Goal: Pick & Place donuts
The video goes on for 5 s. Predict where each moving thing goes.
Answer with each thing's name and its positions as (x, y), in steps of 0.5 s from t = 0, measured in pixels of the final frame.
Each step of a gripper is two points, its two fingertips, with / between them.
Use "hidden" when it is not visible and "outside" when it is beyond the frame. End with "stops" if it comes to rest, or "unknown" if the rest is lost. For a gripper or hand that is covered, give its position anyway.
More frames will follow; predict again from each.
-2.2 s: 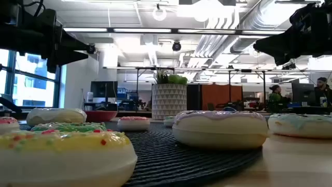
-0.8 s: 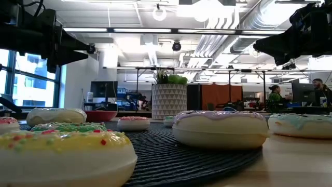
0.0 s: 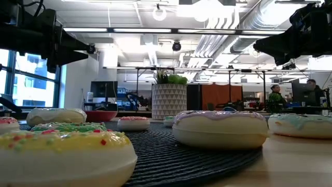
robot's left gripper: (88, 58)/(90, 51) (88, 58)/(90, 51) (88, 58)/(90, 51) (88, 58)/(90, 51) (88, 52)/(90, 44) (88, 57)/(89, 49) (80, 28)/(76, 19) (77, 85)/(69, 80) (82, 109)/(72, 105) (78, 113)/(69, 111) (71, 121)/(68, 120)

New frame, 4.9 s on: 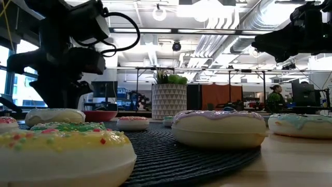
white iced donut: (55, 118) (80, 92) (94, 95) (95, 103) (95, 112) stops
purple iced donut: (219, 130) (221, 130) (221, 130) (221, 130) (221, 130) (221, 130) (221, 130) (221, 129) (221, 125) (219, 126) (159, 110)
robot's left gripper: (72, 124)/(64, 123) (87, 89)/(87, 89) (95, 91)/(95, 91) (95, 100)/(96, 99) (93, 102)/(96, 104) (107, 68)/(110, 65) (119, 35)/(115, 25) (121, 51)/(115, 40) (119, 51)/(114, 40) (119, 49)/(114, 37) (116, 9)/(115, 1)
robot's right gripper: (254, 40)/(251, 44) (254, 40)/(251, 44) (254, 40)/(251, 44) (254, 40)/(251, 44) (254, 39)/(251, 44) (253, 22)/(249, 28) (227, 14)/(218, 22) (225, 55)/(213, 67) (212, 125)/(200, 131) (206, 121)/(200, 124) (132, 36)/(132, 36)

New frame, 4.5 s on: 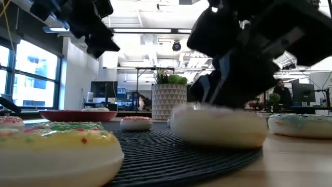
purple iced donut: (219, 126) (159, 110) (100, 94) (95, 102) (92, 108) stops
light blue iced donut: (304, 126) (304, 126) (304, 126) (304, 126) (304, 126) (304, 126) (304, 126) (304, 126) (304, 126) (304, 126) (269, 118)
robot's left gripper: (119, 49)/(114, 37) (116, 9)/(115, 1) (114, 1)/outside outside outside outside (111, 4)/outside stops
robot's right gripper: (206, 121)/(200, 124) (132, 36)/(132, 36) (101, 91)/(102, 91) (95, 105)/(97, 105) (94, 104)/(102, 103) (104, 85)/(110, 87) (206, 54)/(204, 60) (324, 83)/(301, 87) (314, 111)/(294, 108) (286, 122)/(270, 119) (296, 131)/(290, 130)

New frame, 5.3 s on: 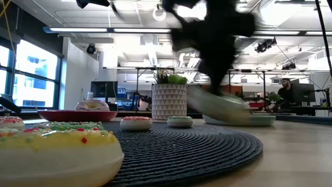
light blue iced donut: (218, 106) (152, 97) (85, 88) (72, 84) (71, 82) (71, 79) (68, 77) (62, 85) (65, 81) (67, 92) (66, 102)
red plate: (78, 116) (78, 116) (78, 116) (78, 116) (78, 116) (78, 116) (78, 116) (78, 116) (78, 116) (82, 116) (85, 116)
robot's left gripper: (109, 4)/outside (107, 3)/outside outside (67, 28)/(70, 23) (63, 67)/(68, 65) (67, 68)/(72, 64) (69, 66)/(69, 66) (65, 71)/(65, 71) (64, 76)/(64, 76) (67, 83)/(67, 83) (60, 94)/(60, 94)
robot's right gripper: (212, 104)/(212, 104) (104, 60)/(105, 60) (81, 81)/(82, 81) (82, 86)/(83, 86) (80, 82)/(81, 82) (75, 78)/(77, 79) (73, 74)/(75, 75) (76, 77)/(86, 79) (79, 76)/(88, 78) (82, 82)/(90, 82) (78, 82)/(86, 83)

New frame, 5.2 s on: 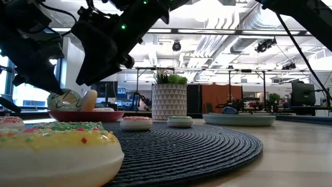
purple iced donut: (88, 104) (94, 105) (104, 108) stops
light blue iced donut: (65, 102) (69, 104) (73, 107) stops
small green iced donut: (179, 122) (179, 122) (179, 122) (179, 121) (179, 121) (181, 116) (201, 84) (234, 92) (238, 109) (234, 112) (232, 117)
robot's left gripper: (61, 93)/(61, 93) (61, 94)/(64, 93) (71, 77)/(76, 75) (91, 65)/(93, 59) (100, 74)/(101, 69) (99, 74)/(101, 70) (100, 74)/(101, 69) (100, 73)/(102, 68) stops
robot's right gripper: (78, 82)/(86, 83) (74, 78)/(82, 80) (74, 78)/(81, 79) (156, 73)/(154, 74) (188, 119)/(183, 116) (187, 128)/(184, 124) (204, 88)/(203, 88) (237, 97)/(236, 96) (241, 116)/(241, 116) (234, 113)/(234, 109) (235, 116)/(235, 112)

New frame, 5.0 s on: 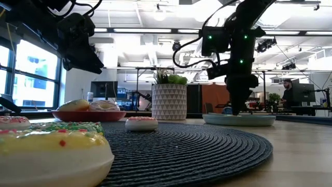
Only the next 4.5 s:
small pink iced donut: (142, 124) (142, 124) (142, 124) (146, 113) (151, 102) (194, 87) (227, 99) (225, 113) (222, 117) (222, 117)
robot's right gripper: (235, 116)/(235, 112) (171, 69)/(168, 75) (147, 98)/(144, 101) (146, 123)/(141, 122) (145, 121)/(145, 121) (205, 86)/(205, 86) (224, 100)/(224, 99) (223, 116)/(223, 115) (222, 117)/(221, 114) (176, 76)/(175, 78)

